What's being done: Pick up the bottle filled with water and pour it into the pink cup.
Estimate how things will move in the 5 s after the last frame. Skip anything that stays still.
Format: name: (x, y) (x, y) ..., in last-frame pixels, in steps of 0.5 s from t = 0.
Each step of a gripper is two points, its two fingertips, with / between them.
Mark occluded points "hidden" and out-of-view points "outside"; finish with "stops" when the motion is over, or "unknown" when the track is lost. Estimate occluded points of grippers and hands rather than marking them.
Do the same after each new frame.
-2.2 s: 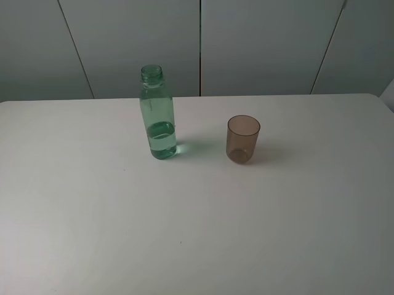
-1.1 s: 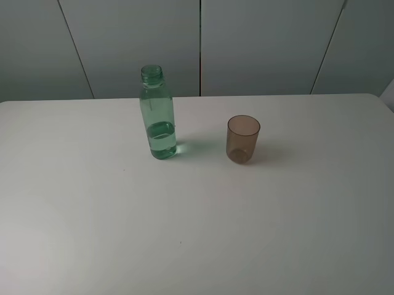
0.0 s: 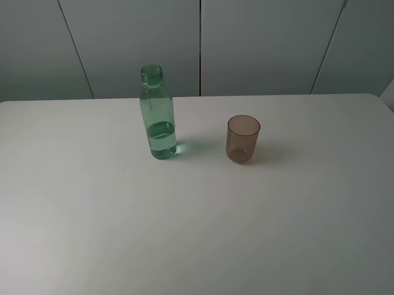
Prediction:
black robot gripper: outside outside outside (116, 163)/(81, 144) (132, 155)/(97, 137) (147, 147)/(114, 130) (160, 137)/(130, 120) (168, 128)/(138, 112) (176, 129)/(147, 113) (182, 127)/(153, 111) (182, 125)/(154, 110)

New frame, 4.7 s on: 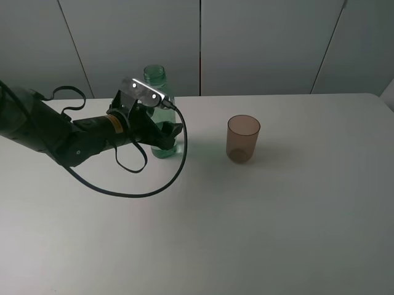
green transparent bottle: (159, 114) (159, 114) (158, 114) (158, 113) (175, 88) (191, 73) (198, 80) (196, 78) (203, 75) (205, 72) (206, 70)
black robot gripper: (183, 126)/(154, 111) (182, 125)/(153, 109) (182, 123)/(153, 109) (178, 121)/(154, 109) (192, 99)/(169, 83) (205, 88)/(186, 67) (208, 96)/(193, 71) (202, 94)/(192, 67) (206, 92)/(202, 62) (208, 90)/(207, 60) (208, 88)/(210, 58)

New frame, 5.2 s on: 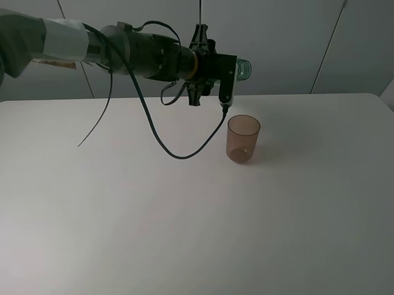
green transparent bottle: (207, 69) (212, 68) (215, 68) (214, 68) (213, 68) (213, 68) (213, 68) (216, 68) (218, 69) stops
black robot gripper: (209, 87)/(212, 57) (212, 87)/(220, 57) (213, 87)/(223, 57) (211, 86)/(223, 57) (209, 86)/(224, 57) (207, 85)/(225, 57) (207, 84)/(226, 57) (208, 84)/(228, 57) (210, 84)/(231, 57) stops

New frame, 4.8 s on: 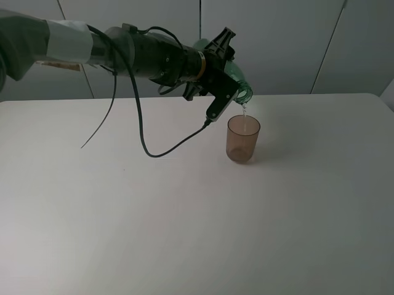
green transparent bottle: (220, 69) (220, 68) (220, 67) (220, 63) (220, 63) (220, 62) (220, 61) (225, 62) stops
black robot gripper: (211, 84)/(233, 58) (211, 84)/(233, 58) (210, 82)/(234, 57) (209, 77)/(235, 54) (209, 76)/(237, 54) (209, 75)/(237, 54) (209, 74)/(237, 53) (212, 74)/(242, 55) (213, 73)/(243, 55) stops

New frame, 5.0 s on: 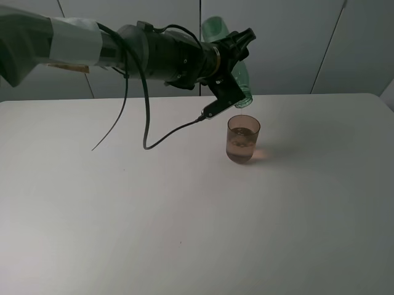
green transparent bottle: (227, 61) (231, 62) (232, 58) (215, 61) (179, 63) (176, 89) (174, 111) (173, 113) (171, 115) stops
black robot gripper: (215, 72)/(246, 55) (218, 73)/(249, 55) (222, 73)/(249, 49) (215, 80)/(225, 47) (193, 83)/(173, 55) (192, 105)/(170, 82) (190, 123)/(169, 105) (189, 125)/(168, 107) (190, 127)/(167, 107) (187, 129)/(162, 110) (174, 138)/(151, 120)

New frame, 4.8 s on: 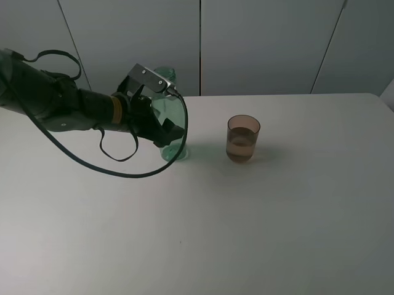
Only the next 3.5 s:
black robot gripper: (184, 131)/(158, 112) (154, 152)/(137, 137) (136, 164)/(124, 151) outside outside outside outside outside

